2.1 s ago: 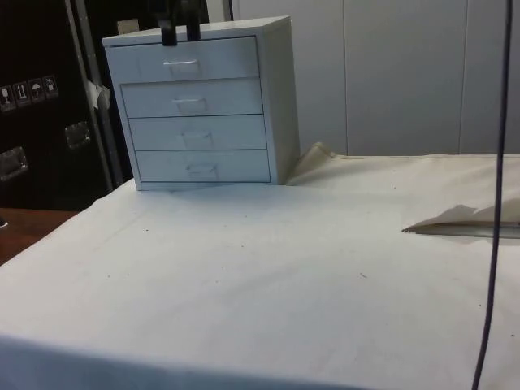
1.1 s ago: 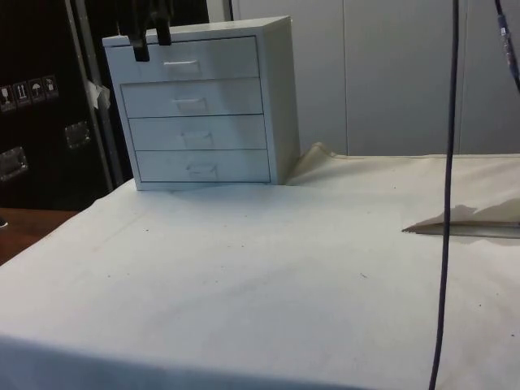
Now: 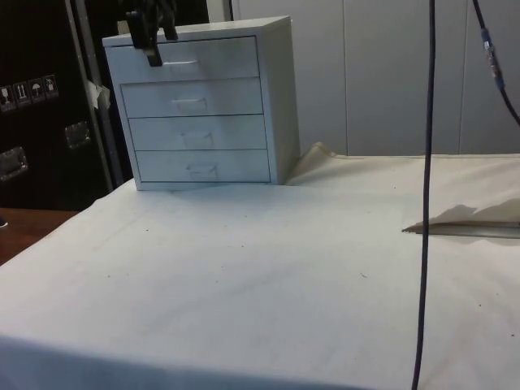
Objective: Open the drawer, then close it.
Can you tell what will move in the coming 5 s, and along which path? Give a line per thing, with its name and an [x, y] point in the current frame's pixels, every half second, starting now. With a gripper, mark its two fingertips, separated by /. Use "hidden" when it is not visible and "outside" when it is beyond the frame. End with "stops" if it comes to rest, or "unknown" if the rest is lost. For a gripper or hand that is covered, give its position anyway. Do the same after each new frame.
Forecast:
white drawer with handle: [185, 60] [185, 60] [185, 60] [185, 60] [184, 60] [181, 60] [174, 60] [168, 63] [164, 71] [165, 79] [168, 88]
robot gripper: [156, 64]/[172, 38] [164, 78]/[178, 50] [168, 88]/[182, 58] [169, 91]/[183, 60] [172, 85]/[181, 61] [175, 74]/[177, 63] [163, 74]/[166, 63] [153, 79]/[155, 67] [143, 89]/[145, 78] [137, 102]/[141, 91] [128, 118]/[141, 86]

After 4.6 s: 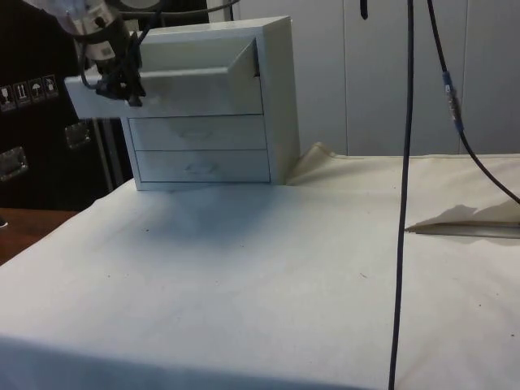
white drawer with handle: [165, 81] [168, 88] [168, 88] [168, 88] [168, 88] [168, 88] [169, 81] [170, 73] [174, 68] [179, 64] [185, 60]
robot gripper: [136, 105]/[141, 94] [126, 123]/[141, 88] [124, 135]/[139, 98] [130, 131]/[138, 111] [136, 125]/[139, 118] [143, 110]/[146, 103] [144, 95]/[146, 88] [146, 79]/[149, 73] [156, 70]/[158, 64] [166, 63]/[168, 57] [175, 58]/[176, 52]

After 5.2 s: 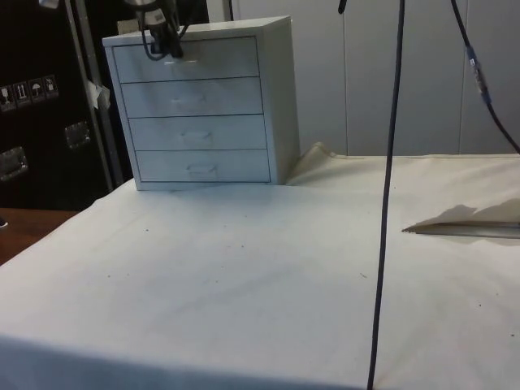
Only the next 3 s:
robot gripper: [177, 57]/[179, 50] [175, 61]/[176, 54] [169, 58]/[171, 50] [161, 57]/[163, 50] [153, 65]/[156, 58] [146, 85]/[149, 77] [135, 98]/[152, 79]

